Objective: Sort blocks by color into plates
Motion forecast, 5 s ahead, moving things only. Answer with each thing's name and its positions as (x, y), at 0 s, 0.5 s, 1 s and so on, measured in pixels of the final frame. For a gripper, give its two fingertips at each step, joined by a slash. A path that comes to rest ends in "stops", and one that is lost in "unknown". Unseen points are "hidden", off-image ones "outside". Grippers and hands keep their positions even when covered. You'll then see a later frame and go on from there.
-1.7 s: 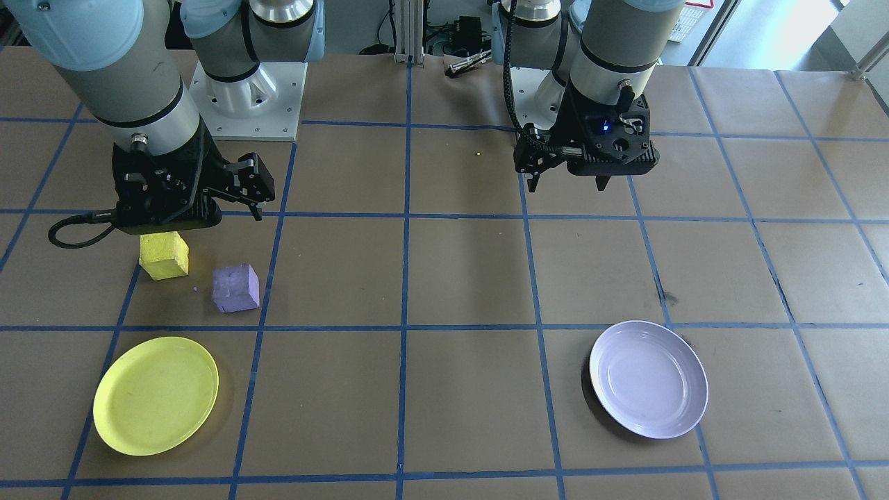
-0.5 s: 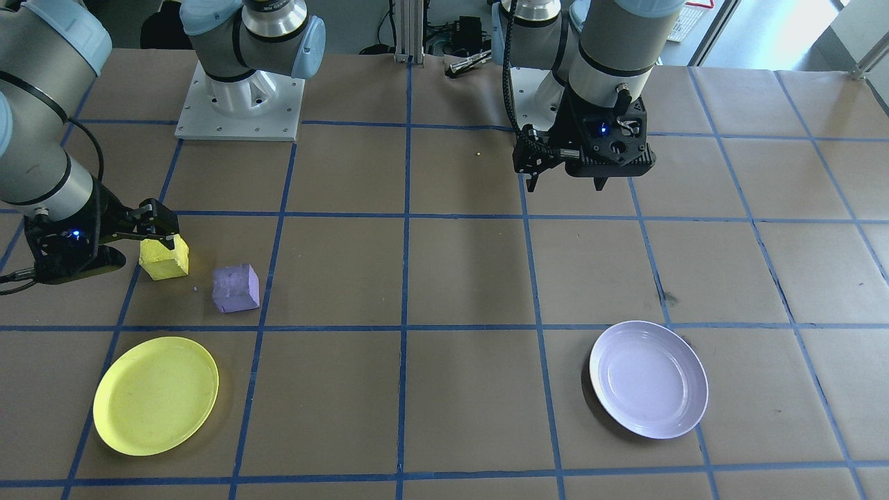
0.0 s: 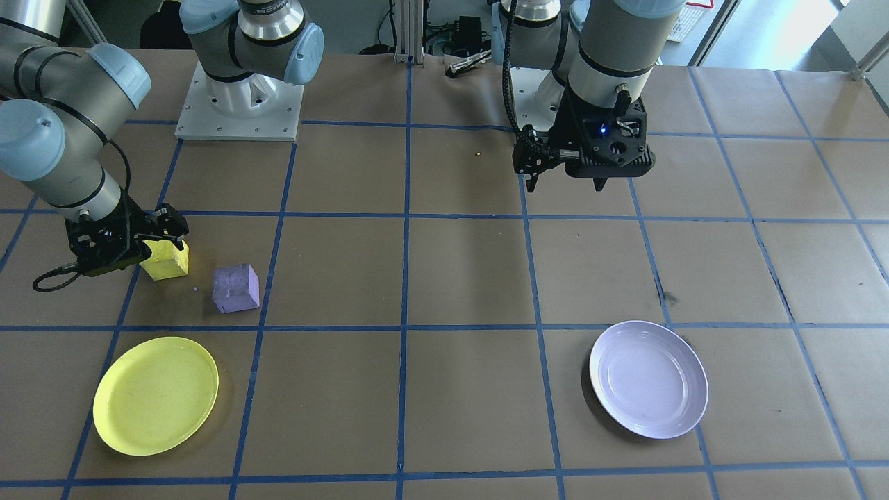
yellow foam block: (164, 256) (163, 257) (161, 276) (156, 332) (151, 387) (149, 401) stops
purple foam block: (236, 289) (236, 289) (236, 289) (236, 289) (236, 289) (236, 289) (236, 289) (236, 289) (257, 286) (332, 274) (407, 262)
left gripper: (135, 258)/(182, 250) (141, 262)/(180, 254) (142, 283)/(178, 273) (136, 338)/(172, 326) (130, 393)/(167, 379) (121, 386)/(172, 371) (155, 354)/(201, 342) (192, 320)/(232, 312) (239, 293)/(275, 287) (315, 281)/(350, 274) (391, 269)/(426, 262)

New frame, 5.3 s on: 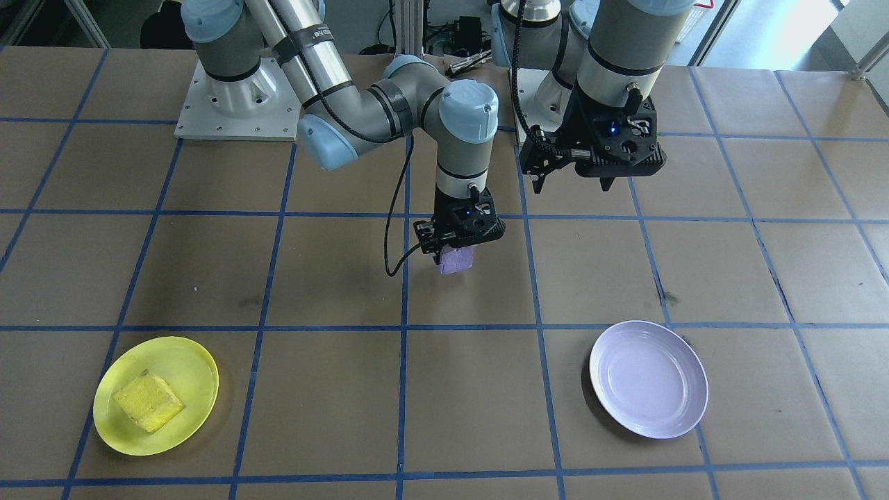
purple foam block: (454, 254) (462, 263) (443, 272) (426, 281) (426, 281) (426, 281) (426, 281) (426, 281) (427, 281) (435, 281) (452, 285)
left gripper: (438, 261)/(472, 254) (441, 266)/(481, 256) (372, 274)/(425, 267) (304, 278)/(368, 274) (249, 236)/(317, 233) (194, 194)/(266, 192) (164, 171)/(238, 169) stops
right gripper: (536, 193)/(606, 192) (538, 192)/(607, 190) (538, 192)/(608, 190) (534, 195)/(602, 192) (482, 223)/(544, 224) (431, 252)/(486, 255) (400, 268)/(452, 273) (398, 271)/(447, 276) (407, 283)/(445, 285) (416, 284)/(453, 285) (434, 287)/(470, 289)

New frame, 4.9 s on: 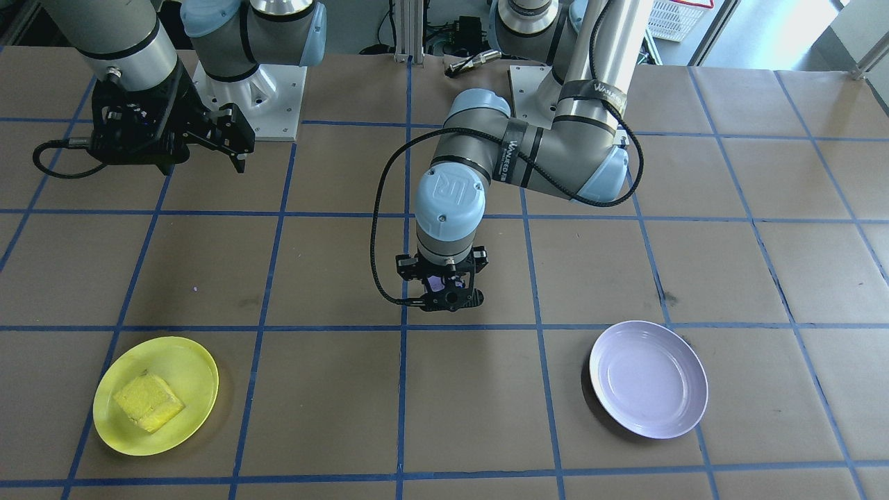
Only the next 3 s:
purple foam block: (442, 282) (539, 307) (619, 334) (656, 364) (634, 380) stops
right gripper: (424, 285)/(460, 286) (521, 307)/(559, 311) (601, 331)/(641, 338) (640, 356)/(682, 367) (640, 344)/(697, 359) (595, 278)/(660, 283) (556, 219)/(626, 217)

